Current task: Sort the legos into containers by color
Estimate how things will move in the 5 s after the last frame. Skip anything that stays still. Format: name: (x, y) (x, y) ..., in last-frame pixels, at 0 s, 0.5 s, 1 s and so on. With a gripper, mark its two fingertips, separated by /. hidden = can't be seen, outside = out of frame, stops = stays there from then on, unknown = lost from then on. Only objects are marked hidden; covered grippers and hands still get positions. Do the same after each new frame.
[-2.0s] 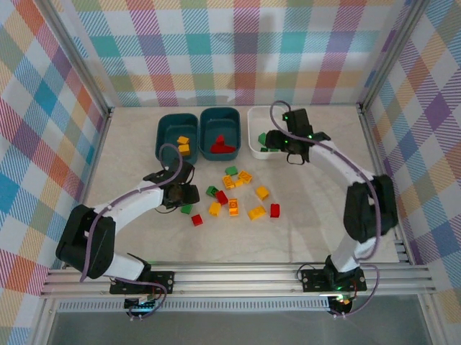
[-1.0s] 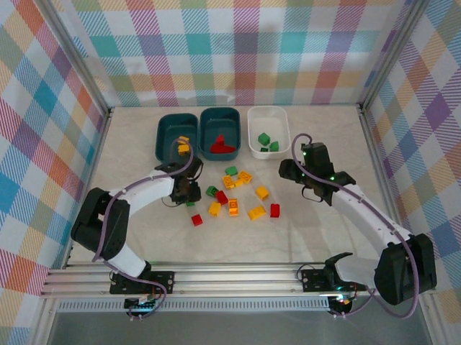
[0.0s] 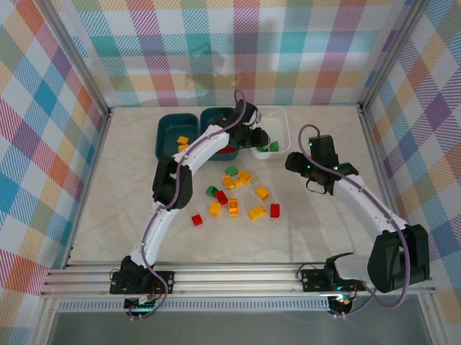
red lego brick: (274, 211) (274, 211) (274, 211) hidden hidden hidden hidden (225, 143) stops
small red lego brick: (197, 220) (197, 220) (197, 220) (197, 220) (197, 220) (197, 220) (197, 220) (197, 220) (197, 220) (196, 221) (190, 202)
robot's left gripper: (260, 144)/(266, 143) (258, 138)/(272, 136) (215, 160)/(237, 155) (194, 184)/(216, 177) (184, 183)/(206, 174) (169, 205)/(189, 191) (175, 211)/(193, 197) (183, 215)/(200, 203) (189, 219)/(205, 210) (190, 220)/(200, 215) (189, 210)/(195, 207)
robot's right gripper: (291, 161)/(307, 167) (286, 166)/(302, 172) (266, 216)/(284, 217) (272, 213)/(281, 213) (271, 199)/(279, 200) (237, 153)/(245, 153) (223, 134)/(232, 134) (227, 144)/(240, 144) (247, 171)/(260, 170) (251, 176)/(265, 175) (254, 180)/(266, 180)

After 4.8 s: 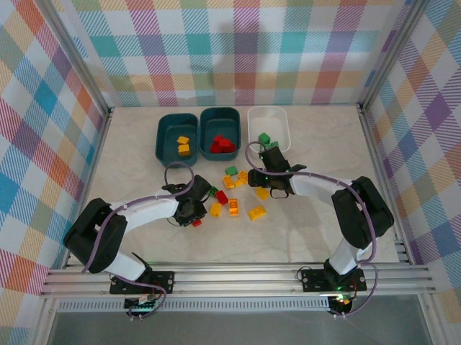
small red lego brick: (196, 221) (182, 173) (191, 152) (207, 136) hidden (218, 140) (218, 140) hidden hidden (218, 140) (218, 140)
long yellow lego brick: (233, 207) (233, 207) (233, 207) (233, 207) (233, 207) (233, 207) hidden hidden hidden (181, 141) (181, 143)
robot's left gripper: (190, 219)/(197, 215) (176, 171)/(183, 167) (177, 145)/(182, 142) (203, 132)/(209, 128) (214, 143)/(232, 136) (223, 203)/(241, 204) (228, 207)/(239, 208) (220, 181)/(228, 182) (179, 146)/(185, 143) (177, 144)/(183, 141) (174, 148)/(188, 142)
robot's right gripper: (252, 178)/(265, 178) (259, 181)/(271, 182) (259, 178)/(271, 179) (259, 178)/(271, 179) (260, 176)/(273, 178) (268, 174)/(284, 177) stops

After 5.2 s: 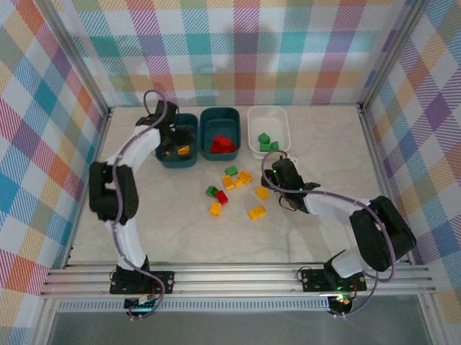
long yellow lego brick: (181, 145) (181, 146) (181, 146) (181, 146) (181, 145) (176, 142) (172, 138) stops
yellow lego brick: (215, 209) hidden hidden hidden hidden hidden (174, 154) stops
red lego brick: (221, 197) (221, 197) (223, 197) (223, 196) (223, 196) hidden hidden hidden hidden (231, 147) (233, 147)
yellow lego brick: hidden (183, 140) (183, 140) (183, 140) (183, 139) (183, 135) (183, 130) stops
yellow lego brick: (184, 149) (184, 149) (184, 149) (184, 149) (184, 148) (187, 142) (189, 135) stops
robot's left gripper: (171, 151)/(189, 143) (198, 207)/(220, 209) (209, 209)/(218, 212) (196, 170)/(203, 170) (167, 147)/(173, 145) (161, 149)/(179, 140) (154, 206)/(174, 190) (158, 229)/(172, 211) (163, 228)/(176, 211) (174, 230)/(192, 216) (189, 209)/(211, 203)
robot's right gripper: (267, 175)/(283, 178) (267, 175)/(282, 179) (267, 175)/(282, 179) (266, 176)/(282, 180) (266, 177)/(281, 180) (265, 177)/(281, 180) (227, 188)/(242, 183) (219, 196)/(228, 191) (220, 190)/(226, 186) (222, 138)/(231, 136) (230, 140)/(245, 137)

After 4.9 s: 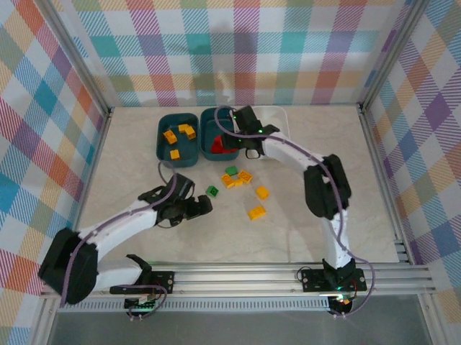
green lego brick: (212, 191) (212, 191) (212, 191) (211, 192) hidden hidden hidden hidden hidden (256, 142) (256, 142)
robot's left gripper: (185, 216)/(207, 208) (206, 187)/(223, 188) (205, 188)/(219, 189) (206, 188)/(218, 189) (207, 189)/(220, 190) (205, 195)/(219, 196) (206, 194)/(217, 196) (241, 148)/(250, 148) (257, 138)/(271, 139) (246, 139)/(269, 140) (179, 205)/(200, 195)
robot's right gripper: (226, 141)/(240, 137) (254, 168)/(270, 166) (265, 178)/(280, 177) (271, 176)/(287, 176) (271, 176)/(287, 176) (271, 176)/(287, 176) (271, 176)/(287, 176) (295, 173)/(310, 180) (293, 175)/(309, 181) (275, 177)/(293, 181) (253, 186)/(271, 185)

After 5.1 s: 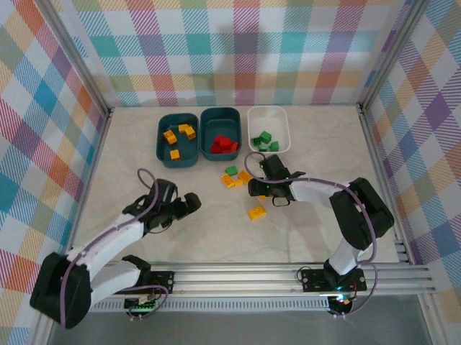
yellow lego brick: (262, 192) hidden hidden hidden (183, 155) stops
robot's left gripper: (176, 215)/(196, 203) (171, 219)/(189, 206) (168, 229)/(186, 214) (171, 232)/(188, 217) (172, 228)/(191, 213) (196, 215)/(217, 206) (192, 217)/(213, 208) (186, 216)/(208, 207) (179, 216)/(200, 205) (170, 219)/(188, 205) (170, 227)/(188, 213)
robot's right gripper: (253, 188)/(269, 187) (250, 194)/(257, 193) (204, 157)/(210, 155) (178, 140)/(188, 137) (201, 154)/(216, 150) (252, 210)/(272, 211) (243, 215)/(262, 217) (237, 203)/(253, 203) (242, 199)/(249, 198) (193, 162)/(200, 160) (174, 143)/(186, 141)

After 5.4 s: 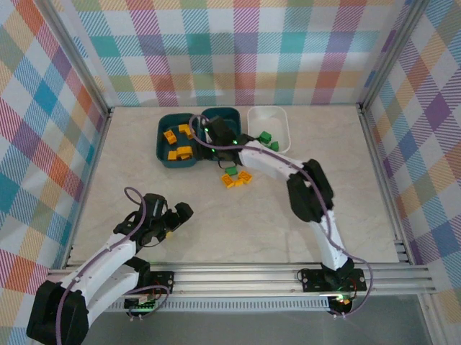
yellow lego brick: (228, 180) hidden hidden hidden hidden hidden (185, 142) (185, 142) (185, 142) hidden hidden
robot's left gripper: (171, 227)/(189, 213) (175, 226)/(194, 212) (178, 218)/(197, 204) (170, 214)/(188, 199) (165, 217)/(180, 199) (165, 220)/(180, 202) (170, 217)/(186, 200) (199, 214)/(220, 206) (180, 208)/(202, 198) (160, 220)/(177, 202) (164, 223)/(180, 206)
robot's right gripper: (196, 151)/(209, 148) (222, 183)/(236, 176) (219, 185)/(228, 180) (214, 183)/(221, 179) (183, 156)/(189, 154) (176, 140)/(188, 136) (214, 154)/(229, 149) (246, 172)/(260, 172) (246, 172)/(253, 172) (184, 135)/(191, 134) (178, 141)/(192, 138)

